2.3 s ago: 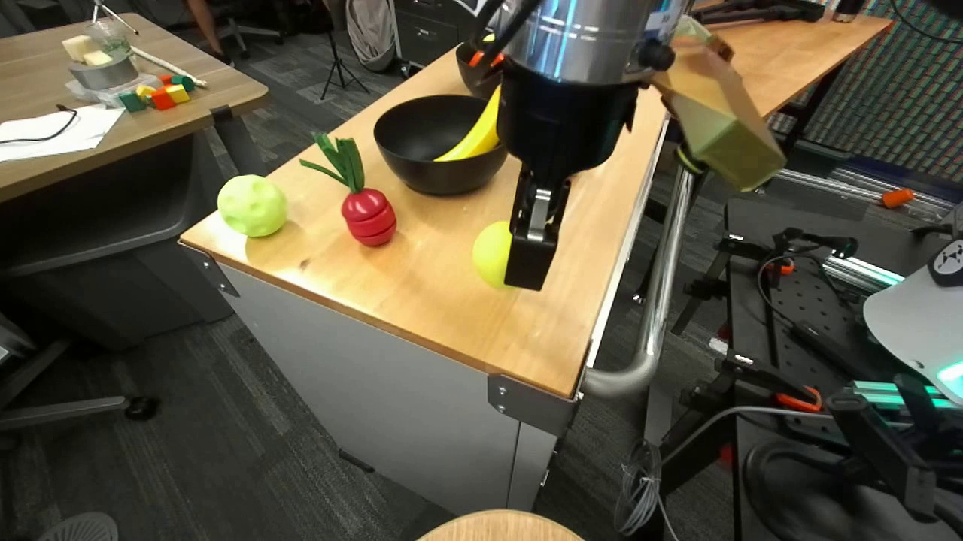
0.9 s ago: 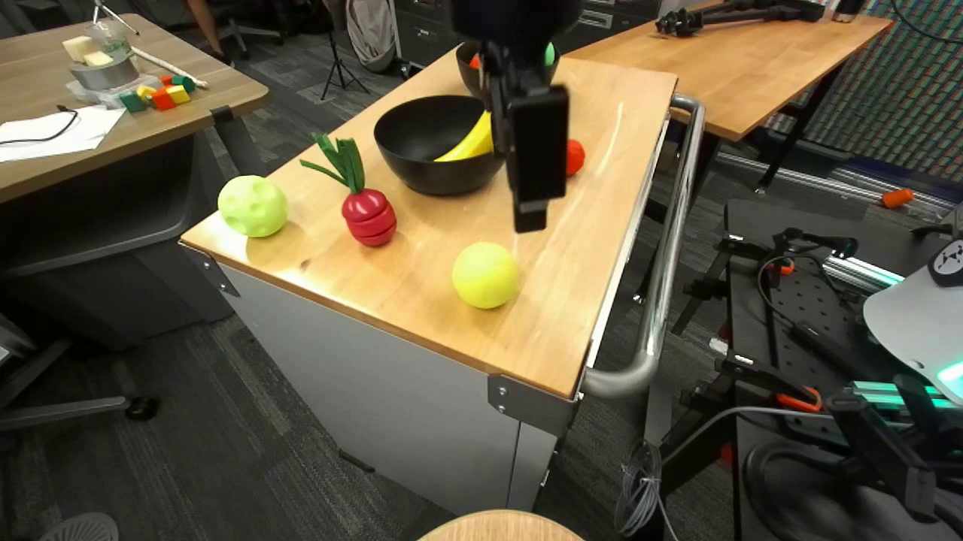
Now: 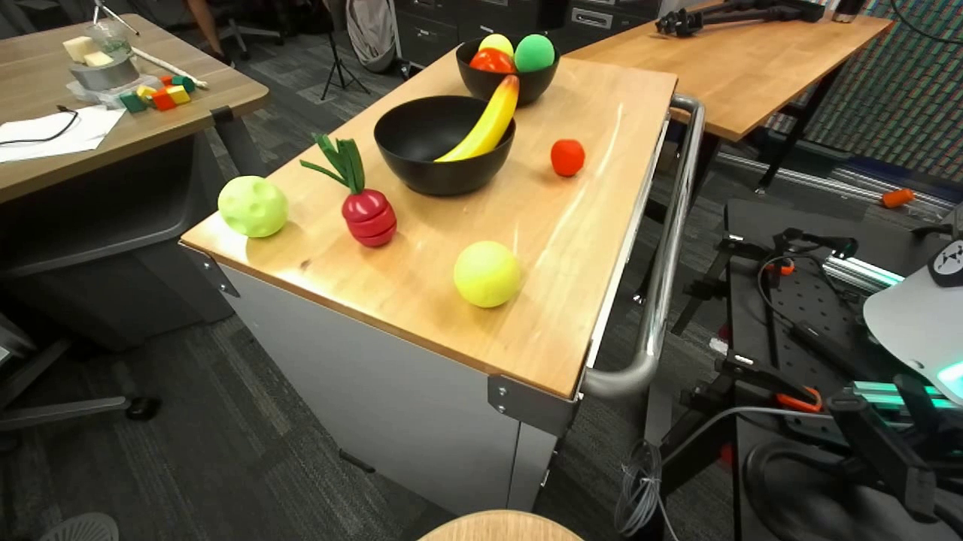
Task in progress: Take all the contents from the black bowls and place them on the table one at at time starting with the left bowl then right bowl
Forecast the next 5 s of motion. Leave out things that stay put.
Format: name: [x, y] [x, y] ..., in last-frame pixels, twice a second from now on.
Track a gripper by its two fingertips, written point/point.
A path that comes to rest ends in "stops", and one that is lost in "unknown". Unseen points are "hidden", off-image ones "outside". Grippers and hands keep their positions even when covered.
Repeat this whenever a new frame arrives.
yellow banana: [484, 128] [484, 128] [484, 128] [484, 128] [484, 128] [484, 128] [482, 128] [477, 128] [461, 127] [444, 122] [444, 125]
black bowl: [444, 144] [444, 144] [444, 144] [444, 144] [444, 144] [444, 144] [444, 144] [443, 144] [435, 144] [421, 144] [418, 143]
gripper: outside/[545, 26] outside outside/[513, 18] [498, 25]/[523, 72] [510, 60]/[528, 101] [512, 72]/[528, 111] [506, 76]/[519, 111] [506, 94]/[511, 112] [503, 95]/[507, 111] [481, 70]/[482, 81] [471, 26]/[470, 27]

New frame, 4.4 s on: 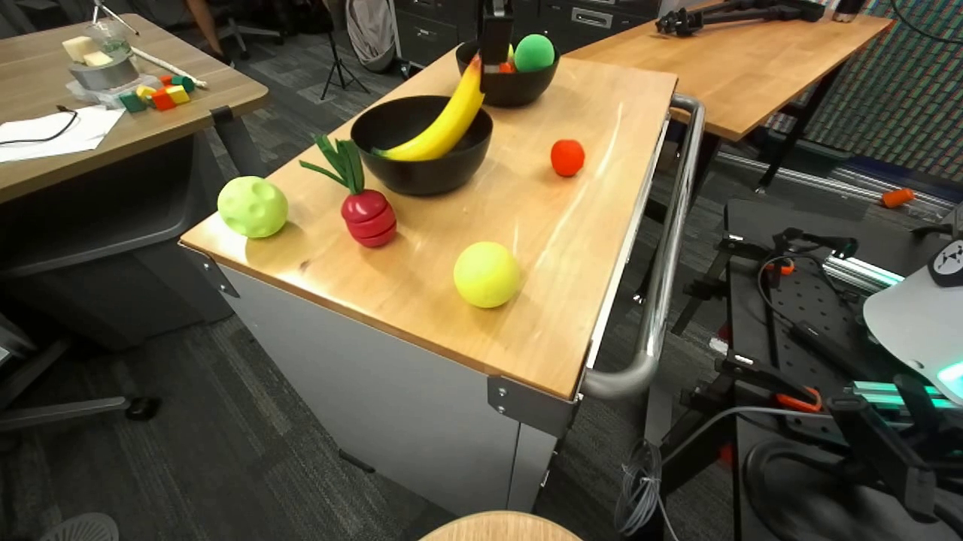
yellow banana: [444, 122] [444, 125] [442, 129] [442, 129] [442, 129] [442, 129] [437, 130] [426, 124] [407, 104] [388, 83] [387, 85]
black bowl: [421, 144] [419, 143] [415, 144] [415, 144] [415, 144] [415, 144] [412, 144] [405, 143] [401, 146] stops
gripper: [486, 78]/[489, 91] [470, 35]/[470, 36] [482, 20]/[476, 25] [485, 55]/[478, 76] [490, 90]/[492, 122] [482, 92]/[487, 127] [474, 105]/[479, 133] [472, 112]/[475, 128] [461, 101]/[464, 117] [439, 71]/[439, 86] outside

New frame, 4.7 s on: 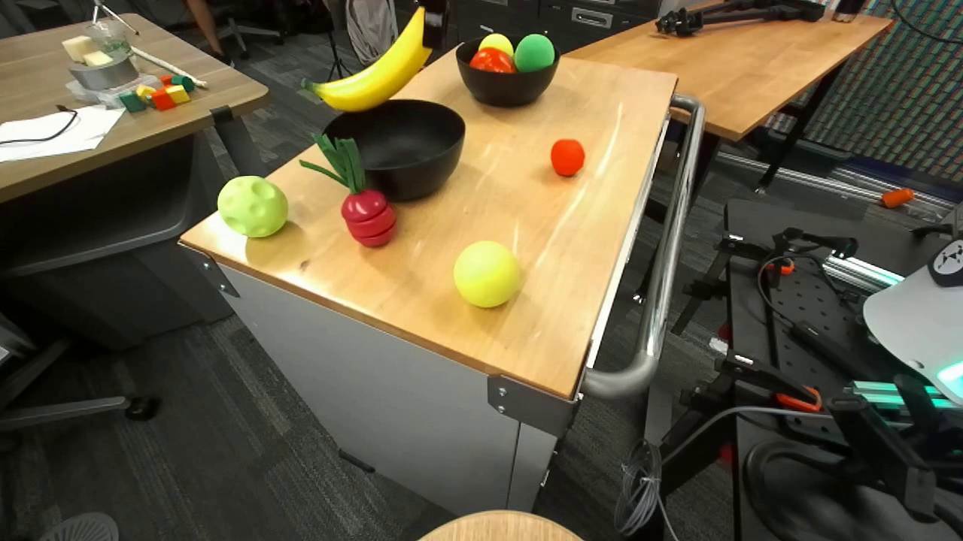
yellow banana: [379, 74] [394, 94] [409, 115] [423, 134] stops
gripper: [438, 35]/[434, 47] outside outside outside outside outside outside [448, 43]/[491, 61] [413, 91]/[457, 119] [406, 109]/[455, 139] [410, 124]/[452, 148]

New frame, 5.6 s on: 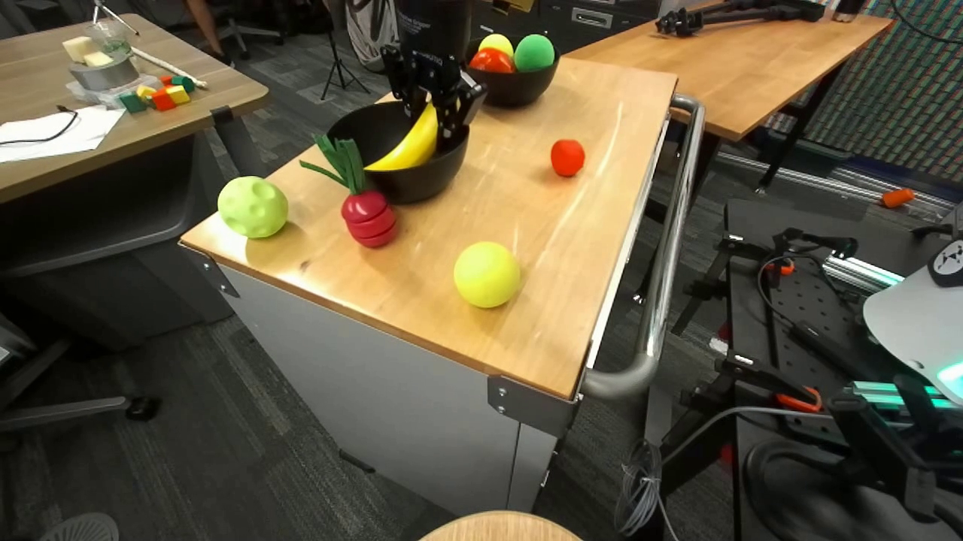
yellow banana: [414, 135] [381, 114] [369, 6] [468, 12] [520, 59] [535, 92] [539, 107] [554, 129] stops
gripper: [419, 136]/[442, 149] [398, 113]/[419, 128] [401, 14]/[412, 31] [494, 23]/[497, 34] [539, 75]/[543, 85] [553, 107]/[559, 118] [553, 114]/[561, 127] [553, 101]/[570, 128] [583, 8]/[606, 41] outside/[600, 1] outside/[532, 27]

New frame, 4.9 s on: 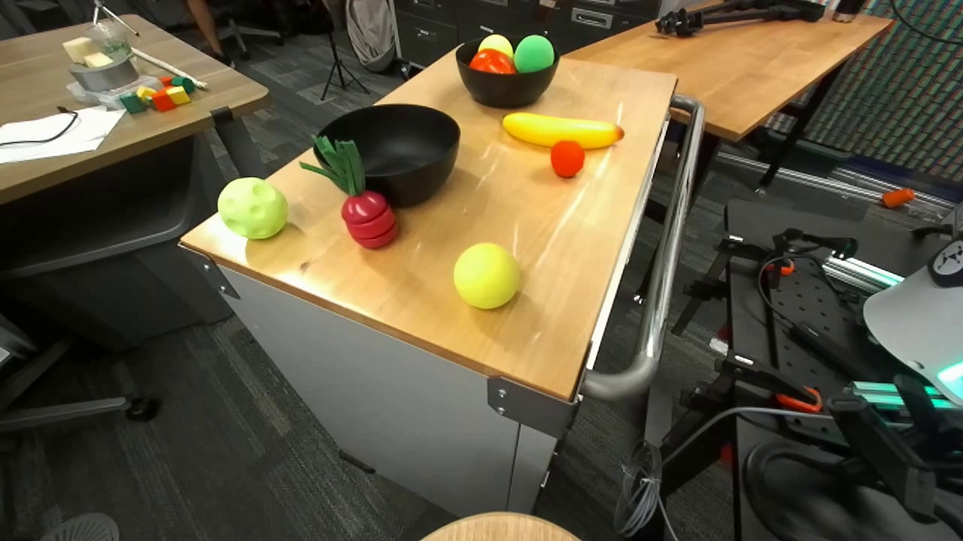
green ball: [534, 54] [534, 54] [539, 54] [545, 52] [546, 50] [545, 38] [600, 6] [633, 60] [632, 80] [625, 79] [620, 72]
gripper: outside/[535, 22] [518, 15]/[525, 54] [522, 31]/[527, 59] [528, 41]/[532, 66] [535, 42]/[541, 67] [529, 27]/[536, 48] outside [623, 54]/[628, 69] [623, 74]/[625, 91] [605, 44]/[604, 69] outside/[549, 24]

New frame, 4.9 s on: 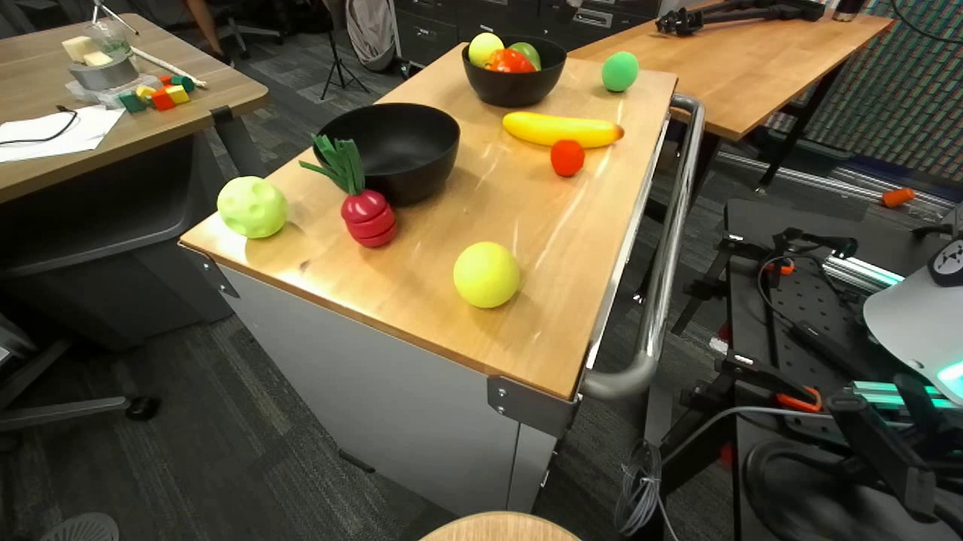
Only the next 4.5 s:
large red tomato: [509, 72] [509, 72] [512, 70] [517, 66] [510, 58] [503, 49] [512, 39] [556, 154] [567, 186] [576, 212]
pale yellow-green fruit: [486, 51] [486, 51] [489, 49] [493, 46] [491, 55] [491, 66] [515, 81] stops
gripper: outside/[561, 26] [524, 11]/[526, 42] [509, 31]/[510, 61] [517, 58]/[515, 84] [517, 59]/[513, 81] [498, 35]/[504, 62] [498, 6]/[523, 40] [546, 141]/[589, 175] [569, 194]/[618, 229] [551, 188]/[598, 224]

